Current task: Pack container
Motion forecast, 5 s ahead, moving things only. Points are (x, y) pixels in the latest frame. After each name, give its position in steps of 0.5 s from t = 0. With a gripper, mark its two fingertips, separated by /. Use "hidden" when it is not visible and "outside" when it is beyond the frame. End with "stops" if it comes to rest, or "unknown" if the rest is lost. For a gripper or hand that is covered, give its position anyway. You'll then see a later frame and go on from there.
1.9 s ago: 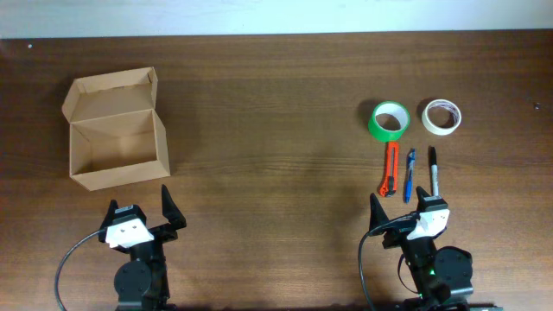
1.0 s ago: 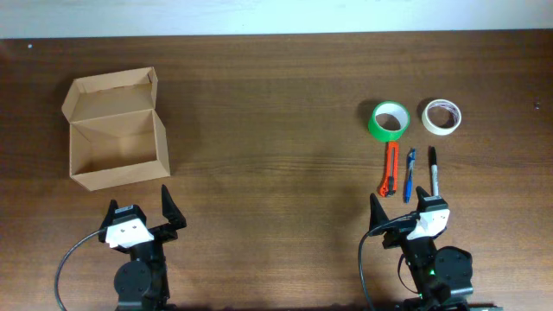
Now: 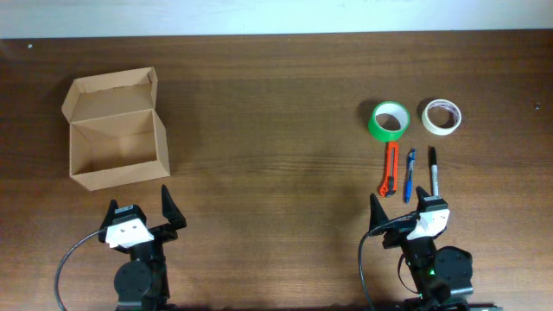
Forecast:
open cardboard box: (117, 131) (117, 131) (117, 131) (117, 131) (117, 131) (117, 131) (117, 131) (114, 130) (126, 106) (164, 50) (236, 62)
robot's left gripper: (116, 202)/(161, 187) (117, 202)/(162, 187) (98, 173)/(149, 159) (51, 77)/(105, 66) (70, 87)/(120, 77) (108, 133)/(143, 124) (138, 143)/(171, 138) (148, 154)/(167, 151) (158, 151)/(158, 151) (198, 79)/(198, 79) (295, 108)/(295, 108)
robot's right gripper: (374, 195)/(417, 188) (373, 195)/(415, 189) (396, 185)/(442, 190) (528, 117)/outside (543, 141)/outside (538, 144)/outside stops

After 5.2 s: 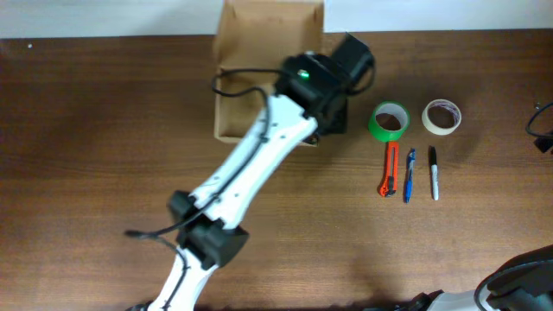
open cardboard box: (268, 73) (279, 108) (284, 112) (283, 126) stops
robot's left gripper: (316, 123)/(316, 123) (325, 145)/(325, 145) (329, 146)/(329, 146) (314, 155)/(338, 153) (307, 127)/(337, 128) (239, 58)/(280, 59) (57, 56)/(106, 41) (28, 115)/(81, 93) (41, 128)/(92, 108) stops
robot's right gripper: (537, 143)/outside (537, 143)/outside (537, 143)/outside (537, 143)/outside (537, 143)/outside (537, 143)/outside (533, 129)/outside (465, 109)/(497, 132) (407, 118)/(451, 121) (408, 120)/(442, 131) (400, 112)/(423, 128)

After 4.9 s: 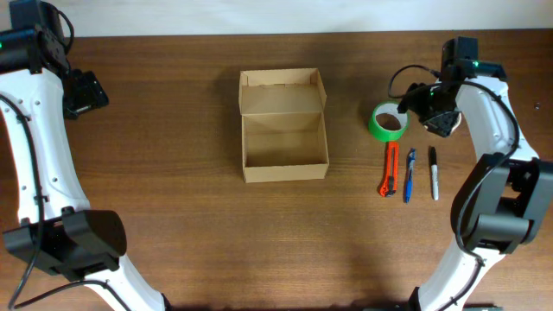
green tape roll: (389, 121) (389, 121) (389, 123) (403, 101) (360, 78) (301, 103) (280, 123) (271, 136) (264, 145) stops
robot's right gripper: (401, 111)/(426, 127) (396, 123)/(414, 137) (401, 135)/(402, 136) (413, 121)/(413, 121) (391, 66)/(391, 66) (309, 103)/(309, 103) (295, 124)/(295, 124) (281, 133)/(282, 133) (280, 143)/(280, 143) (274, 140)/(278, 138) (283, 135)/(290, 132)

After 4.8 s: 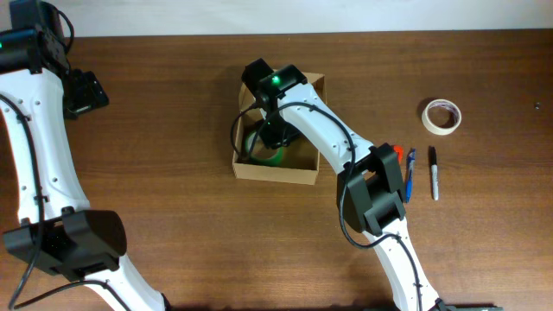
white masking tape roll: (442, 117) (442, 117) (442, 117) (442, 117) (442, 117) (442, 117) (442, 117) (442, 117) (441, 117) (437, 128) (435, 129)
robot's right gripper: (279, 143)/(284, 140) (308, 83)/(318, 78) (463, 106)/(491, 111) (431, 121)/(453, 131) (442, 122)/(460, 137) (437, 123)/(451, 140) (435, 128)/(446, 143) (434, 118)/(444, 134) (434, 125)/(443, 141) (443, 141)/(447, 147) (447, 142)/(447, 143)

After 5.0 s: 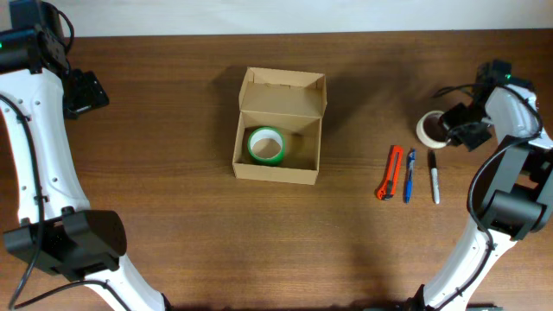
white masking tape roll: (435, 129) (424, 81) (378, 80) (308, 109) (274, 131) (266, 138) (260, 141) stops
robot's right gripper: (447, 142)/(447, 143) (469, 91)/(469, 91) (358, 65)/(359, 65) (312, 92)/(313, 92) (290, 123)/(290, 123) (277, 132)/(277, 132) (273, 132)/(274, 131) (274, 134)/(284, 129) (360, 80)/(383, 73) (393, 160)/(418, 164) (388, 174)/(409, 184)

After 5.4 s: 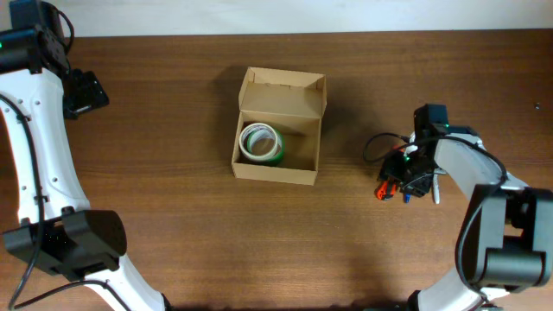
orange utility knife: (391, 173) (391, 173) (391, 174) (391, 174) (394, 174) (402, 147) (386, 103) (293, 114) (272, 138) (272, 147) (271, 153)
robot's right gripper: (380, 180)/(400, 190) (387, 180)/(406, 189) (388, 177)/(407, 186) (386, 180)/(407, 183) (390, 180)/(399, 182) (397, 182)/(399, 183) (393, 104)/(396, 104) (288, 124)/(289, 121) (276, 135)/(277, 132) (282, 151)/(283, 149) (280, 153)/(280, 151)

